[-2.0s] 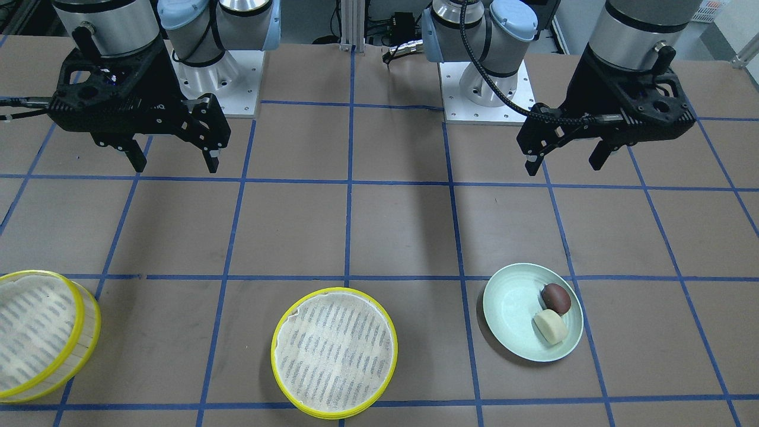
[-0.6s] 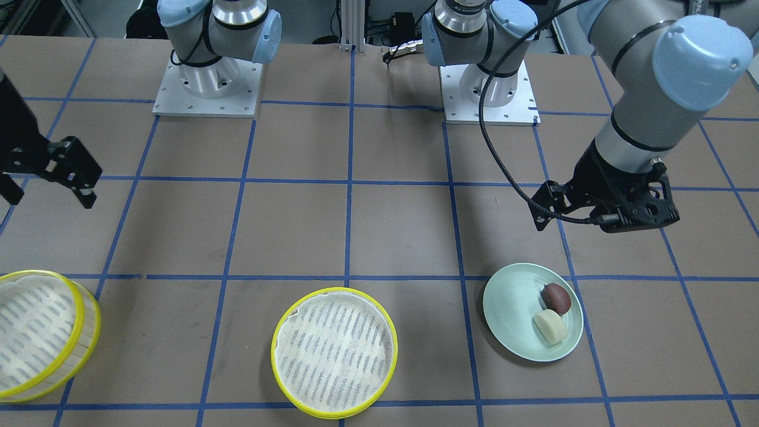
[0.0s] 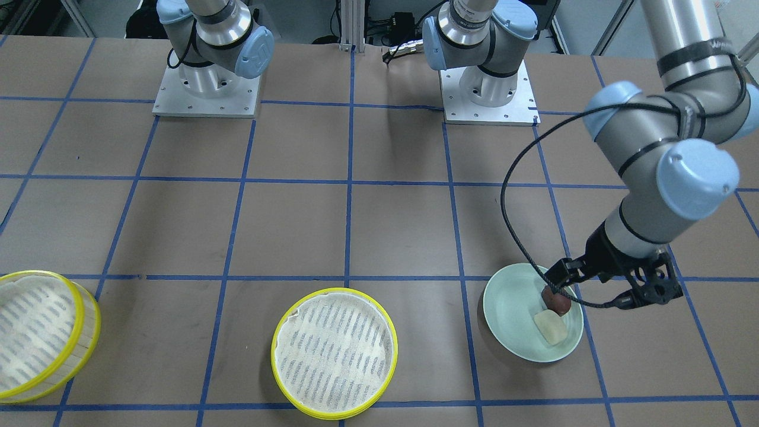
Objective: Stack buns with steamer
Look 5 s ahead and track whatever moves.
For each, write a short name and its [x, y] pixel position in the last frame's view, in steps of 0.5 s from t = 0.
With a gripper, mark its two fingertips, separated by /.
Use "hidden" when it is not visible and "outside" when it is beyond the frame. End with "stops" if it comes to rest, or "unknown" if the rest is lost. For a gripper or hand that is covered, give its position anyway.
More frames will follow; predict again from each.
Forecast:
white bun: [549, 326] [549, 326] [549, 326] [523, 332] [467, 344] [415, 338] [382, 327] [376, 332] hidden hidden hidden
yellow-rimmed steamer tray: [30, 336] [30, 336] [30, 336] [31, 331] [34, 321] [33, 313] [31, 302] [46, 291] [95, 297] [145, 303] [206, 312]
robot's left gripper: [599, 280]/[555, 291] [586, 310]/[550, 324] [570, 321]/[540, 334] [562, 334]/[554, 338] [496, 349]/[491, 352] [404, 337]/[400, 338] [380, 335]/[376, 335] [377, 338]/[370, 339] [392, 333]/[354, 340] [386, 327]/[342, 336] [423, 324]/[374, 330]
robot's right gripper: outside outside outside outside outside outside outside outside [42, 285]/[37, 284] [82, 285]/[77, 284] [120, 284]/[115, 283]

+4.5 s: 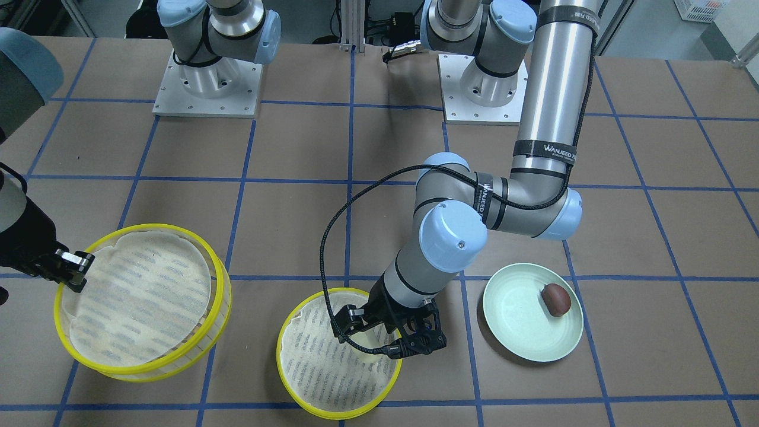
brown bun: [556, 298] [556, 298] [556, 298] [556, 298] [556, 298] [557, 298] [559, 301] [561, 304] [562, 309] [561, 316] [470, 335]
yellow-rimmed steamer tray: [144, 302] [204, 312] [265, 322] [315, 331] [325, 338] [335, 343] [341, 343] [346, 344] stops
robot's left gripper: [387, 327]/[343, 336] [419, 324]/[371, 330] [538, 315]/[487, 322] [586, 299]/[540, 307] [591, 291]/[549, 302] [578, 293]/[545, 304] [572, 294]/[543, 304] [561, 301]/[554, 303] [573, 309]/[568, 310] [549, 320]/[546, 322] [471, 333]/[466, 334]
robot's right gripper: [81, 285]/[76, 284] [118, 284]/[113, 283] [203, 292]/[198, 290] [261, 308]/[257, 306] [272, 320]/[267, 319] [281, 319]/[277, 318] [285, 319]/[280, 318] [296, 323]/[287, 320] [306, 326]/[264, 314] [223, 281]/[170, 274] [144, 160]/[83, 155]

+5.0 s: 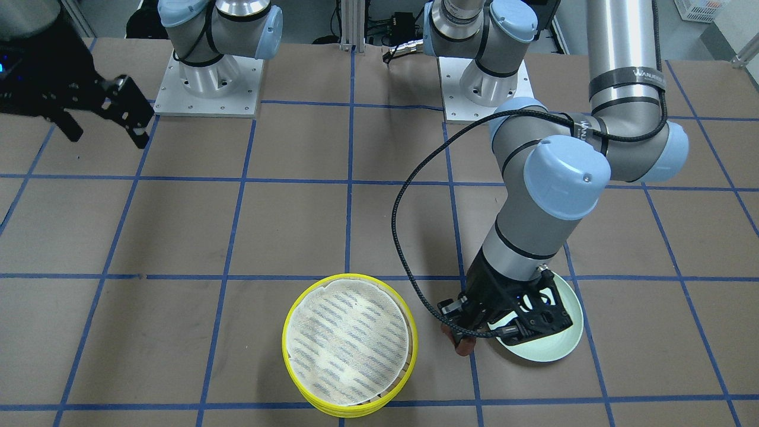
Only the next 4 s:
brown bun: [461, 337] [438, 331] [414, 325] [391, 320] stops
robot's left gripper: [465, 333]/[460, 334] [403, 323]/[399, 324] [391, 314]/[379, 314] [411, 309]/[363, 313] [441, 301]/[390, 306] [515, 256]/[459, 261] [562, 196]/[503, 199] [568, 168]/[509, 171] [578, 158]/[520, 162]
robot's right gripper: [146, 150]/[85, 144] [202, 111]/[142, 102] [207, 132]/[145, 123] [208, 141]/[146, 133] [209, 142]/[148, 135] [206, 149]/[139, 147] [211, 151]/[146, 150] stops

